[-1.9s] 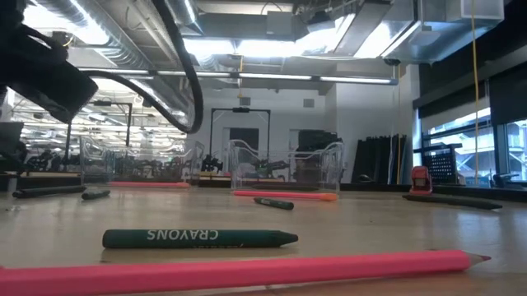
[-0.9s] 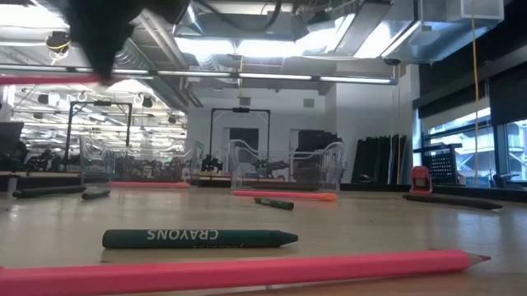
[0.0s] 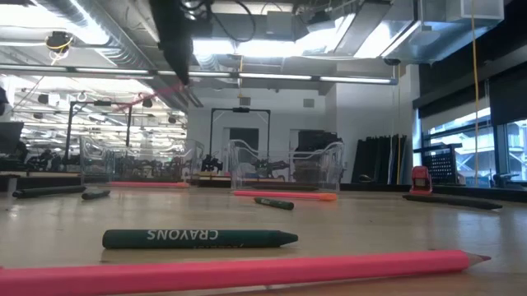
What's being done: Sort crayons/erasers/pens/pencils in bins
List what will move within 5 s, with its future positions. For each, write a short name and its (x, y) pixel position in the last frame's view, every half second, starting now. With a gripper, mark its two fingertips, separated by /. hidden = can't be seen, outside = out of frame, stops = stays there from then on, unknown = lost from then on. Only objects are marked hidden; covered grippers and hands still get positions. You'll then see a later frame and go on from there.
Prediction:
pink pencil: (150, 98) (151, 119) (152, 140) (149, 158) (147, 166) (147, 178) (147, 183) stops
robot's left gripper: (186, 83)/(186, 84) (185, 116)/(185, 116) (182, 134)/(182, 134) (183, 156)/(183, 156) (181, 161)/(181, 161) (180, 153)/(180, 154) (181, 82)/(184, 80) (153, 56)/(159, 52) (102, 32)/(112, 28) (88, 23)/(98, 19) (94, 26)/(104, 22)
robot's right gripper: outside outside outside outside outside outside outside outside outside/(342, 8) (321, 37)/(321, 47) (307, 117)/(314, 124)

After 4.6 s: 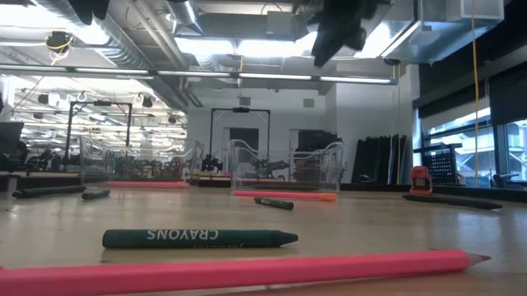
dark green crayon: (274, 203) (274, 203) (274, 203) (274, 203) (274, 203) (274, 203) (273, 202) (275, 177) (276, 151) (313, 83) (342, 35)
robot's left gripper: (88, 23)/(99, 19) (94, 26)/(104, 22) (97, 25)/(105, 20) (98, 25)/(106, 19) (99, 25)/(106, 19) (100, 25)/(106, 19) (100, 25)/(106, 19) (101, 26)/(107, 20) (102, 26)/(107, 20) (122, 19)/(126, 11) outside
robot's right gripper: (315, 53)/(317, 63) (300, 128)/(309, 135) (265, 163)/(277, 170) (263, 198)/(277, 201) (268, 214)/(282, 215) (280, 217)/(284, 216) (282, 217)/(283, 217) (277, 197)/(279, 197) (283, 164)/(284, 164) (303, 84)/(304, 85) (388, 5)/(388, 9)

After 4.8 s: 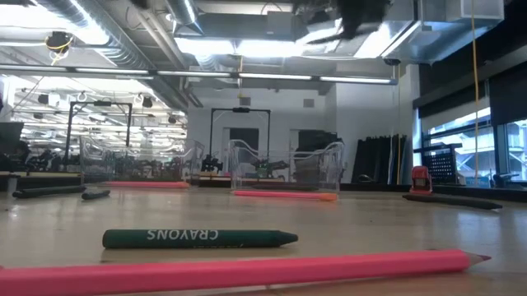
robot's left gripper: (145, 8)/outside outside outside outside outside outside outside outside (131, 45)/(136, 41) (88, 45)/(96, 43) (54, 102)/(63, 103)
robot's right gripper: (344, 37)/(345, 39) outside outside outside outside outside outside outside outside outside outside

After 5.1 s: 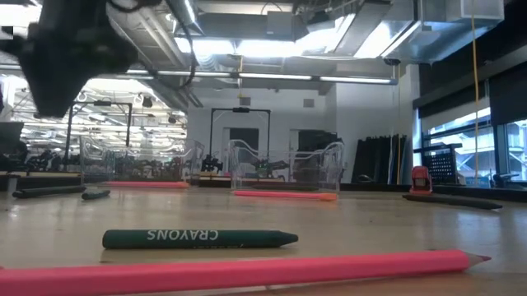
black pen: (49, 192) (49, 192) (50, 191) (53, 190) (57, 189) (81, 153) (149, 84) (232, 60) (276, 93) (277, 123) (278, 153)
robot's left gripper: (46, 115)/(56, 116) (22, 158)/(33, 160) (23, 182)/(34, 185) (25, 195)/(37, 197) (30, 196)/(32, 196) (41, 164)/(42, 164) (139, 71)/(139, 71) (218, 65)/(219, 64) (263, 115)/(263, 115) (259, 153)/(259, 153) (258, 159)/(258, 159)
robot's right gripper: outside outside outside outside outside outside outside outside outside outside/(365, 1) outside/(367, 3)

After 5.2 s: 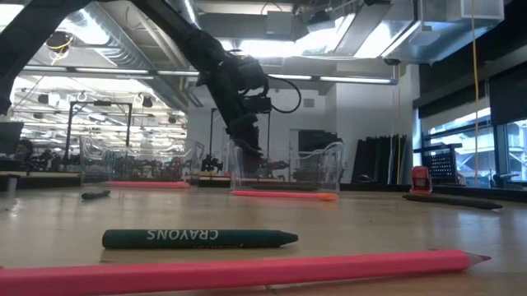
black pen: (278, 164) (278, 172) (278, 180) (278, 185) stops
black pen: (452, 201) (452, 201) (452, 201) (452, 201) (452, 201) (452, 201) (452, 201) (452, 201) (452, 201) (455, 201) (439, 192)
robot's left gripper: (258, 159)/(258, 159) (247, 123)/(249, 121) (193, 54)/(199, 50) (132, 32)/(141, 28) (105, 28)/(116, 25) (119, 30)/(128, 26) (186, 12)/(192, 3) stops
robot's right gripper: outside/(367, 3) outside/(367, 3) outside (399, 2)/(395, 16) (399, 79)/(405, 86) (402, 140)/(409, 141) (422, 186)/(429, 186) (416, 196)/(424, 196) (412, 203)/(420, 203) (414, 204)/(418, 204) (405, 199)/(408, 200)

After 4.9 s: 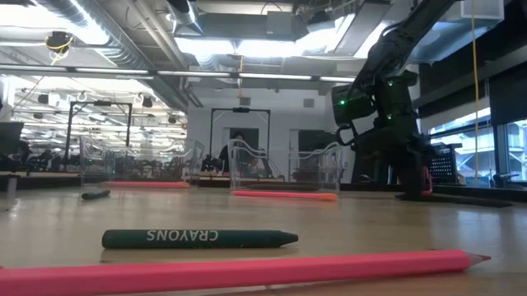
black pen: (453, 201) (385, 157) (320, 108) (289, 126) (287, 160) (284, 175) (282, 184) stops
robot's left gripper: (186, 11)/(191, 2) (185, 11)/(190, 3) (189, 13)/(194, 5) (208, 14)/(214, 10) (206, 15)/(212, 11) (205, 16)/(211, 12) (144, 29)/(153, 26) (88, 77)/(100, 76) (87, 144)/(100, 144) (85, 181)/(98, 181) (88, 196)/(101, 195)
robot's right gripper: (411, 203)/(413, 203) (364, 157)/(367, 159) (289, 78)/(291, 80) (273, 109)/(274, 110) (268, 154)/(269, 154) (268, 154)/(271, 154) (267, 93)/(268, 98) outside outside outside outside

